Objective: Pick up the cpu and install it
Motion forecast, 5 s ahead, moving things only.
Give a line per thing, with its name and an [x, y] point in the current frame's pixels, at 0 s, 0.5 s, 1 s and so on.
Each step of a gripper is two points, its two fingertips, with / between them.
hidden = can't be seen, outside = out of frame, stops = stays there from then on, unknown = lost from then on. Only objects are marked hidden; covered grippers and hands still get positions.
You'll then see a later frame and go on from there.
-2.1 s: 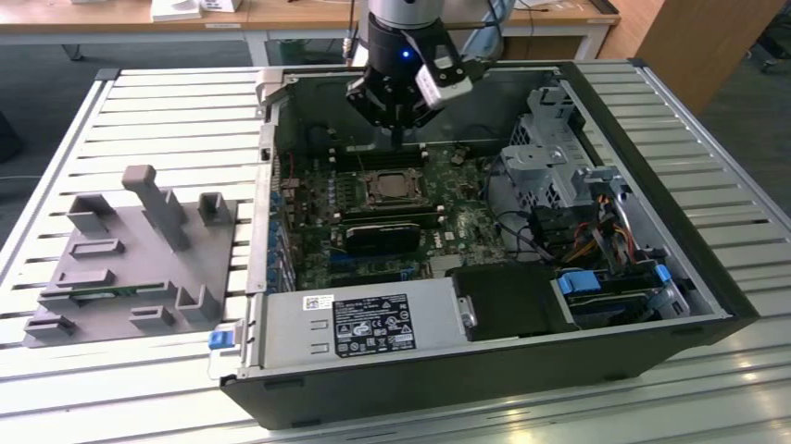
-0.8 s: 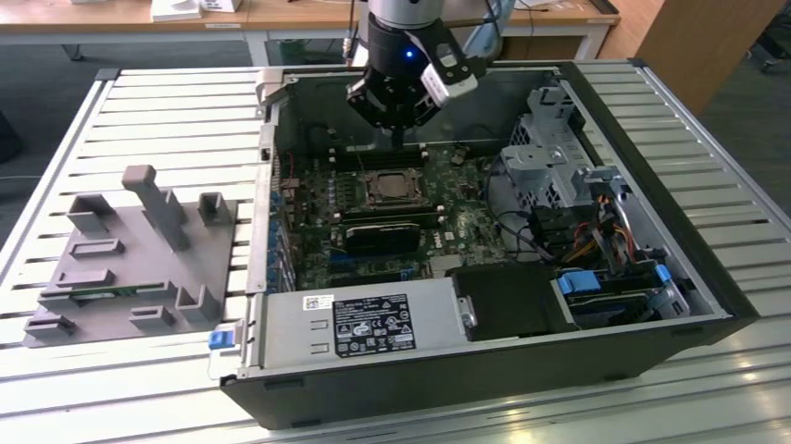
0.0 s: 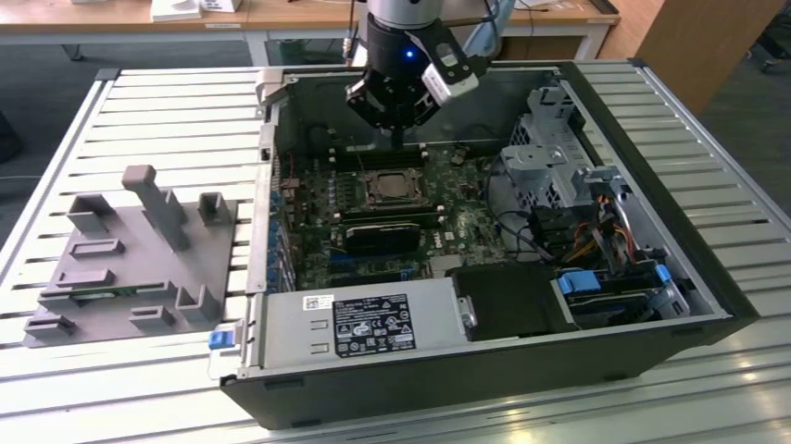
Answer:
gripper: [396, 160]/[395, 160] [392, 160]/[392, 160] [389, 161]/[389, 161] [387, 161]/[387, 161] [386, 161]/[386, 161] [385, 162]/[384, 162] [382, 162]/[382, 162] [379, 162]/[379, 163] [375, 163]/[375, 163] [374, 163]/[373, 163] [367, 163]/[366, 163]

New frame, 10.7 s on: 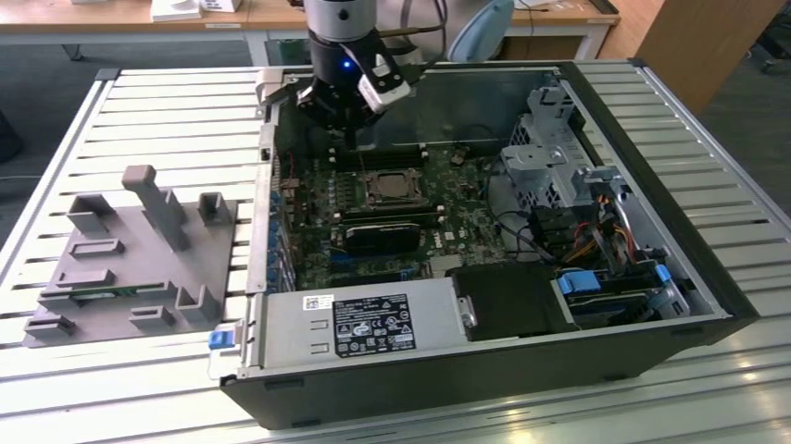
metal CPU socket lever: [362, 160] [363, 160] [364, 159] [366, 159] [374, 159] [386, 162] stops
gripper: [352, 158]/[352, 158] [355, 158]/[355, 158] [358, 158]/[358, 158] [362, 158]/[362, 158] [366, 157]/[365, 157] [368, 157]/[368, 157] [369, 157]/[369, 157] [371, 157]/[371, 157] [372, 154]/[372, 154] [375, 155]/[375, 155] [379, 157]/[379, 157]

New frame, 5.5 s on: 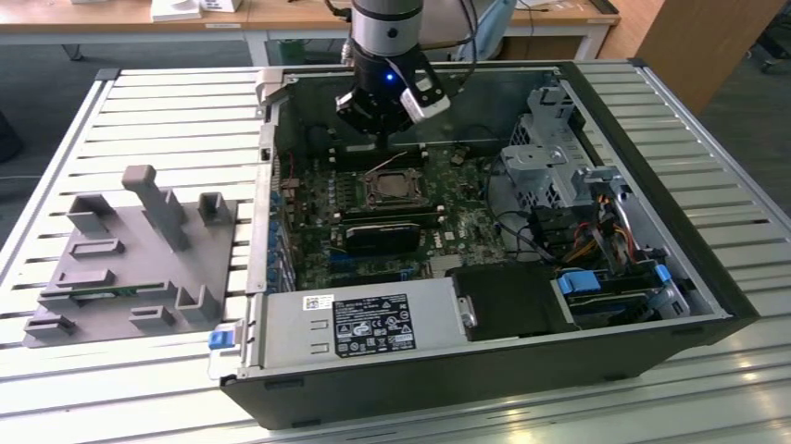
gripper: [382, 159]/[382, 159] [383, 162]/[383, 162] [385, 165]/[385, 165] [389, 166]/[388, 166] [391, 166]/[390, 166] [391, 167]/[391, 167] [392, 167]/[392, 167] [393, 168]/[392, 168] stops

